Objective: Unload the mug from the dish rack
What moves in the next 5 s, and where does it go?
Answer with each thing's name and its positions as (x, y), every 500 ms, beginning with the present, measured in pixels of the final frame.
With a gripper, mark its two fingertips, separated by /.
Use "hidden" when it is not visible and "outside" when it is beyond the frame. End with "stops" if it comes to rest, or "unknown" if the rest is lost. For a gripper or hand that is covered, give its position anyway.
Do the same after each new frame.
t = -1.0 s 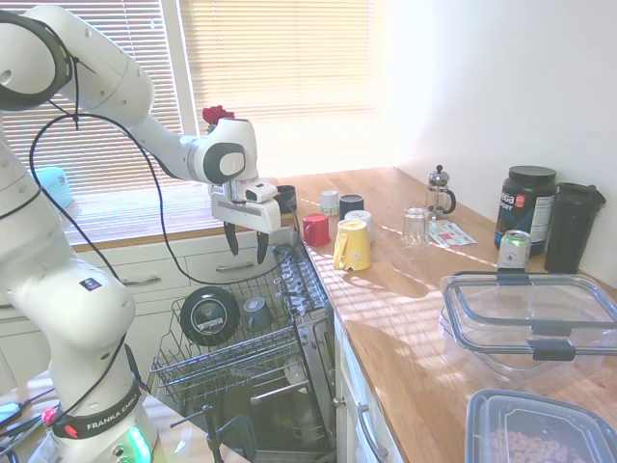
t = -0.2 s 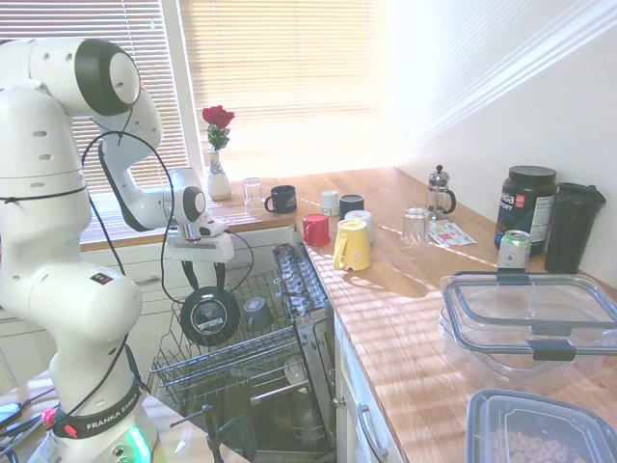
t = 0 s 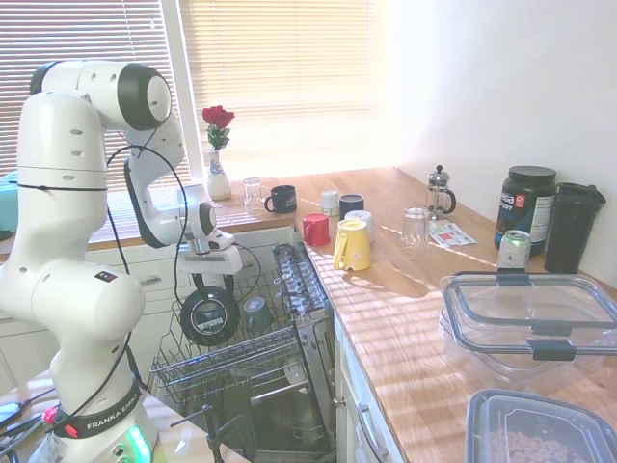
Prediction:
gray-blue mug: (257, 314) (257, 314) (257, 314) (257, 314) (257, 314) (257, 314) (256, 313) (254, 308) (246, 292) (238, 264) (260, 248)
gripper: (228, 299)/(206, 297) (250, 312)/(229, 311) (261, 323)/(239, 323) (270, 326)/(248, 327) (265, 320)/(248, 321) (258, 326)/(248, 327) (252, 327)/(251, 327) (249, 319)/(248, 319) (242, 308)/(242, 308) (233, 281)/(233, 281) (255, 242)/(255, 242)

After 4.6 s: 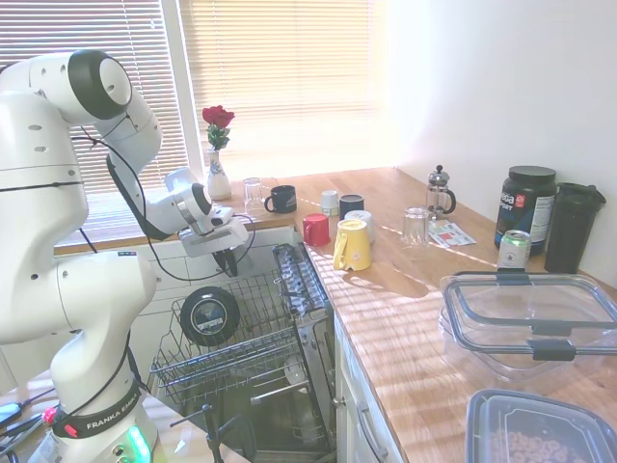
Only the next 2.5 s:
gray-blue mug: (236, 258) (266, 245) (295, 232) (317, 234) (330, 228) (335, 231)
gripper: (234, 273)/(234, 273) (261, 238)/(261, 238) (292, 249)/(292, 249) (313, 250)/(313, 250) (328, 243)/(328, 243) (331, 247)/(331, 247)

